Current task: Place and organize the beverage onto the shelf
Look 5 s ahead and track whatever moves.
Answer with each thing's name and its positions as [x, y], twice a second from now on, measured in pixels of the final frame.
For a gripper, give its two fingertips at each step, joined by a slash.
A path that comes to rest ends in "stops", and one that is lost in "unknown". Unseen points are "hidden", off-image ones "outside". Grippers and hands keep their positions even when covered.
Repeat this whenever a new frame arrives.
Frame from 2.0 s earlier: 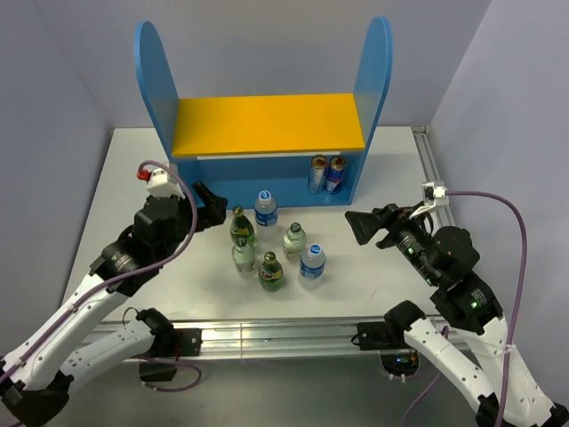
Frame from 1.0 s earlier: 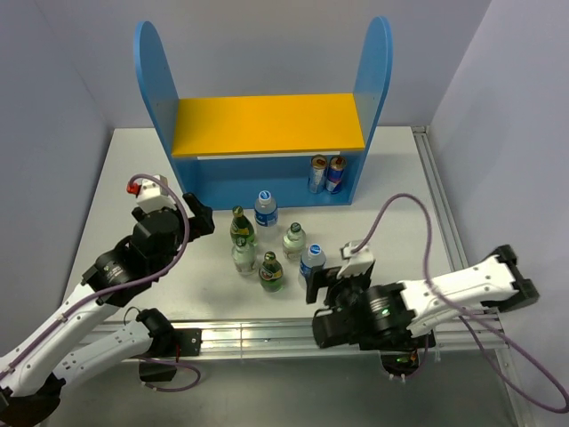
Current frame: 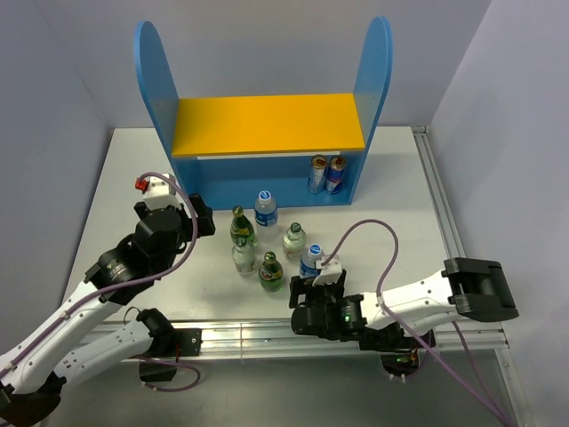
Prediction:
blue-label plastic bottle: [312, 266] [312, 264] [310, 249] [310, 140] [278, 81] [225, 97] [193, 109] [185, 106] [185, 101] stops
robot's left gripper: [175, 214]/[210, 209] [177, 214]/[212, 211] [178, 215]/[213, 211] [177, 215]/[211, 211] [170, 213]/[204, 207] [149, 212]/[183, 200] [146, 212]/[179, 199] [146, 212]/[179, 199] [146, 212]/[179, 199] [145, 212]/[178, 198] [187, 216]/[220, 211]
robot's right gripper: [292, 282]/[322, 278] [301, 270]/[322, 270] [298, 266]/[319, 265] [300, 170]/[325, 168] [249, 94]/[274, 92] [209, 124]/[230, 119] [179, 130]/[199, 122] [178, 129]/[205, 117] [183, 138]/[214, 125] [208, 155]/[240, 142] [259, 188]/[295, 177]

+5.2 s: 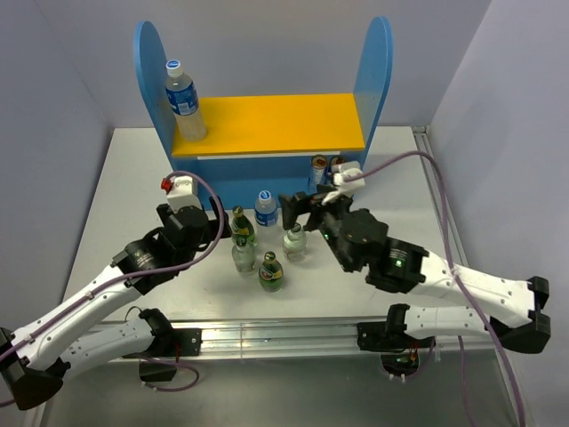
green glass bottle: [242, 229] [242, 229] [242, 229] [242, 229] [242, 229] [242, 229] [242, 226] [244, 210] [250, 174] [262, 143] [284, 125]
robot's left gripper: [192, 220]/[226, 215] [201, 245]/[233, 239] [206, 243]/[240, 239] [213, 210]/[247, 206] [216, 207]/[249, 203] [223, 207]/[242, 205] [229, 208]/[239, 206] [227, 197]/[237, 197] [242, 139]/[254, 139] [251, 92]/[264, 93] [281, 81]/[293, 83]
robot's right gripper: [282, 194]/[318, 185] [320, 212]/[354, 206] [321, 220]/[354, 215] [329, 225]/[362, 220] [330, 224]/[363, 220] [330, 224]/[364, 219] [331, 223]/[365, 219] [331, 223]/[365, 219] [333, 222]/[366, 219] stops

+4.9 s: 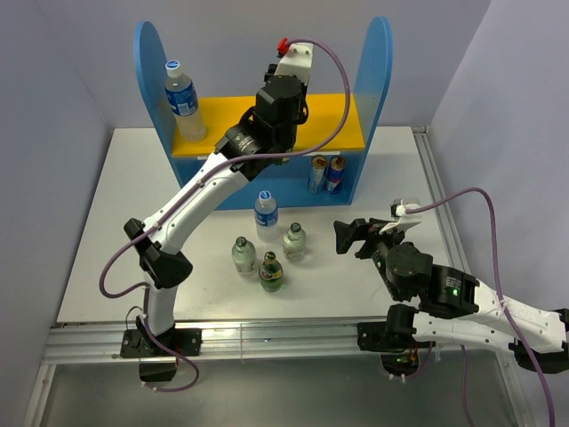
green glass bottle: [284, 127] [284, 111] [301, 108] [317, 109] [323, 109] stops
robot's left gripper: [281, 83]/[293, 85] [279, 65]/[291, 66] [300, 69]/[311, 70] [319, 67]/[331, 69] [322, 79]/[346, 85] [319, 91]/[353, 100] [293, 102]/[331, 111] [261, 204]/[299, 216] [245, 265]/[280, 276] [255, 252]/[288, 258] [259, 244]/[286, 248]

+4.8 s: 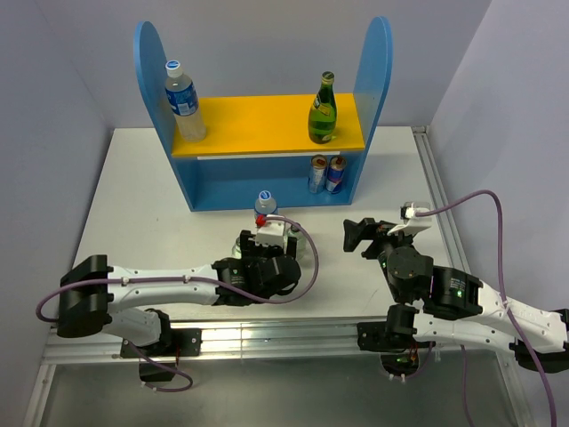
green glass bottle: hidden hidden hidden [276, 195] [272, 116] [284, 112] [295, 110] stops
robot's left gripper: [259, 243]/[287, 248] [265, 246]/[277, 247] [264, 244]/[274, 245] [276, 164]/[288, 166] [262, 75]/[274, 75] [280, 72]/[291, 72] [294, 67]/[305, 68] [285, 69]/[320, 70] [245, 78]/[287, 78] [237, 194]/[270, 197] [249, 200]/[280, 203]

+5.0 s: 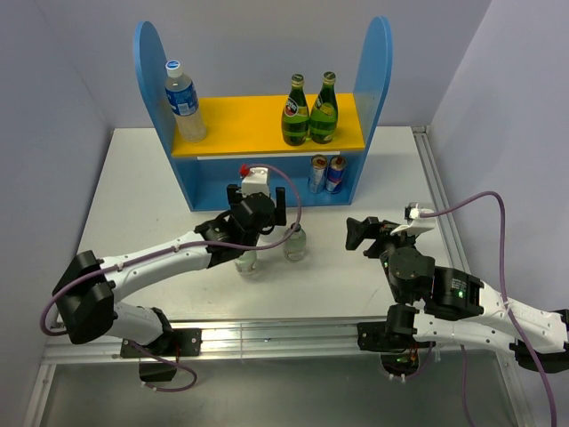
blue-label plastic bottle: [266, 215] [263, 212] [257, 199] [242, 145] [237, 118] [214, 103] stops
robot's left gripper: [250, 201]/[280, 203] [257, 197]/[265, 198] [249, 183]/[259, 184] [232, 125]/[244, 125] [227, 88]/[240, 88] [205, 74]/[217, 73] [189, 71]/[230, 66] [195, 152]/[235, 149] [206, 242]/[239, 239] [218, 263]/[249, 258] [224, 261]/[254, 257]

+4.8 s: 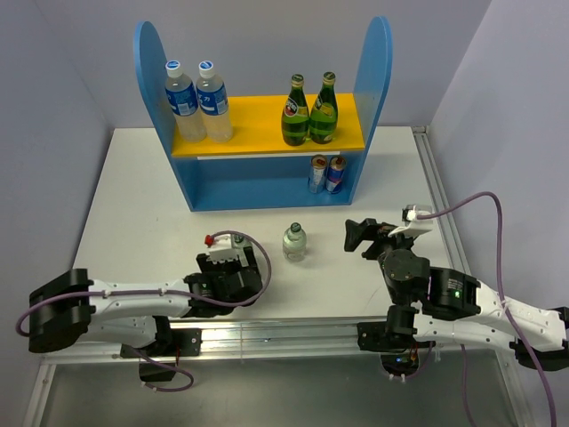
small clear glass bottle: [244, 255] hidden hidden hidden hidden hidden hidden hidden [215, 187] stops
robot's left gripper: [222, 263]/[252, 258] [223, 249]/[251, 244] [221, 236]/[243, 233] [211, 211]/[233, 207] [205, 192]/[225, 186] [206, 183]/[225, 176] [200, 187]/[228, 179] [198, 196]/[227, 191] [211, 199]/[241, 197] [250, 243]/[278, 252] [275, 251]/[302, 263]
robot's right gripper: [348, 220]/[381, 223] [343, 222]/[377, 223] stops

